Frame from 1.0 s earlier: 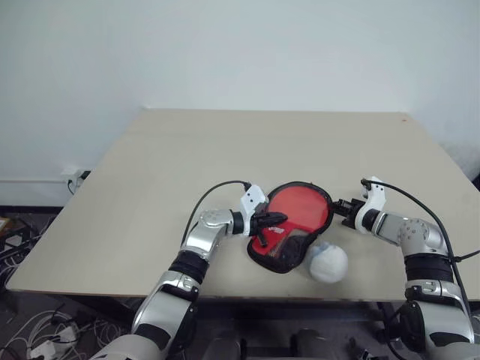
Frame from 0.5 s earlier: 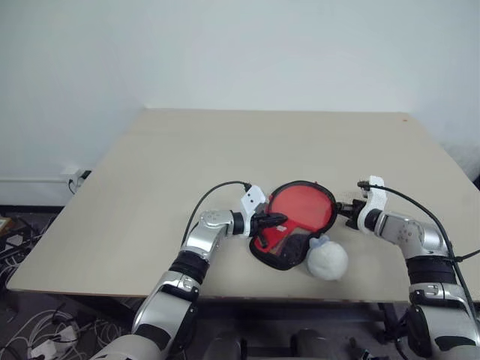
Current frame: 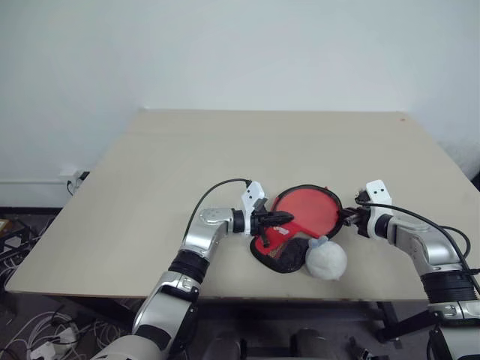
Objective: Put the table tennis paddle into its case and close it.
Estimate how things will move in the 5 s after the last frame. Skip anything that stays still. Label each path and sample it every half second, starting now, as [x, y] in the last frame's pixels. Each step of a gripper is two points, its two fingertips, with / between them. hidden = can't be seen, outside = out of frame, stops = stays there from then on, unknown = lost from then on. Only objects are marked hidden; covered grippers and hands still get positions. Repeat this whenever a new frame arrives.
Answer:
white round plush keychain: [326, 259] [326, 259] [326, 259] [326, 259] [326, 259] [326, 260] [325, 262] [321, 273] [317, 284] [307, 291] [295, 291]
left gripper: [294, 217]/[289, 220] [297, 216]/[292, 220] [301, 216]/[296, 221] [302, 221]/[297, 224] stops
right gripper: [337, 215]/[339, 212] [334, 213]/[341, 213] [355, 203]/[364, 203] [356, 216]/[367, 211] [343, 245]/[354, 231] [327, 268]/[339, 251] [323, 272]/[334, 257] [321, 282]/[329, 269] [318, 293]/[324, 281] [309, 300]/[315, 288] [296, 300]/[302, 288]

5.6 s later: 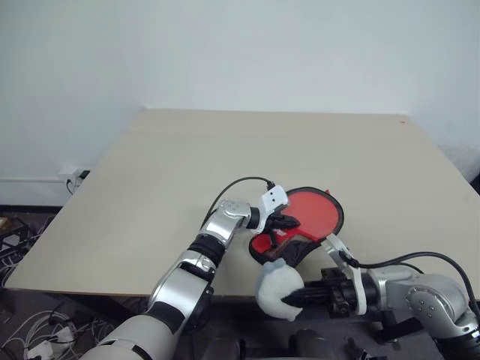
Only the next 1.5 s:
white round plush keychain: [280, 290] [282, 291] [285, 305] [287, 318]
left gripper: [300, 223]/[295, 226] [290, 209]/[286, 213] [276, 192]/[272, 196] [263, 175]/[258, 180]
right gripper: [281, 300]/[287, 288] [286, 264]/[296, 253] [294, 231]/[308, 221] [301, 198]/[319, 190]

